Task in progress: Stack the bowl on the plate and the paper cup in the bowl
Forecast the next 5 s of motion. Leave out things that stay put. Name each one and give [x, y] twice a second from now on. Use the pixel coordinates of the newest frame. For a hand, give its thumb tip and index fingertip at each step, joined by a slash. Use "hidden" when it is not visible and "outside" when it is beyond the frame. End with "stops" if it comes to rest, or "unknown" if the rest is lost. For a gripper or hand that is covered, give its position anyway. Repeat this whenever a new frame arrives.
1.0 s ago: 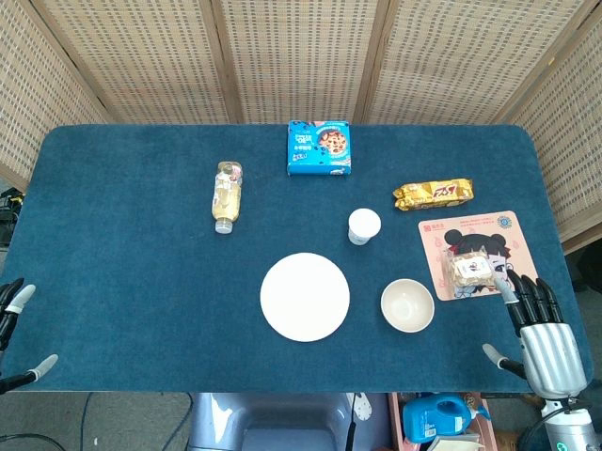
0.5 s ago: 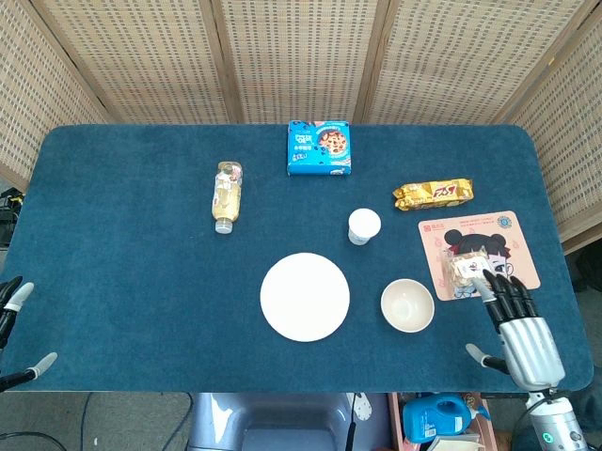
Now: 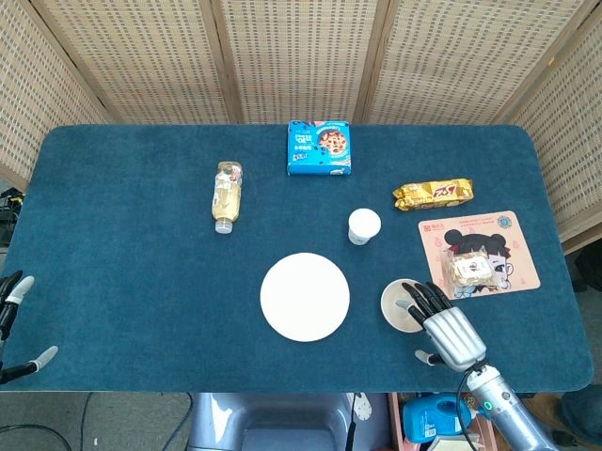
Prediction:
beige bowl: [407, 305] [404, 305] [382, 300] [343, 290] [300, 290] [294, 293] [296, 294] [304, 295] stops
left robot hand: [56, 349]/[32, 278] [54, 347]/[28, 276] [53, 346]/[27, 275] [51, 345]/[23, 274] [46, 343]/[17, 272] [43, 343]/[13, 271] [43, 341]/[12, 270] [43, 340]/[13, 269] [43, 335]/[12, 265] [51, 331]/[24, 260] [52, 328]/[25, 258]
right robot hand: [418, 353]/[398, 303] [409, 340]/[402, 312] [393, 327]/[388, 309] [360, 312]/[355, 297] [320, 308]/[313, 294] [312, 310]/[304, 296] [316, 316]/[303, 293] [332, 308]/[312, 265] [361, 253]/[356, 219] [369, 252]/[361, 223] [367, 244]/[364, 225]

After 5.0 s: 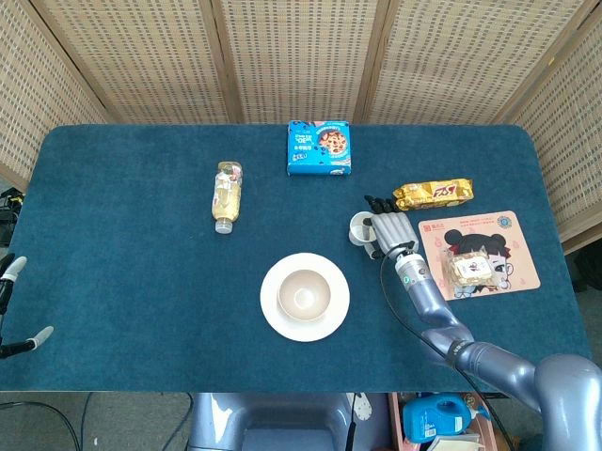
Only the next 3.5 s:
white paper cup: [364, 228] [354, 230] [331, 258] [314, 292] [307, 299] [304, 293] stops
right robot hand: [367, 244]/[364, 225] [356, 247]/[353, 226] [339, 277]/[329, 253] [323, 309]/[308, 288] [318, 316]/[303, 294] [315, 313]/[298, 290] [331, 319]/[304, 280] [355, 322]/[319, 265]

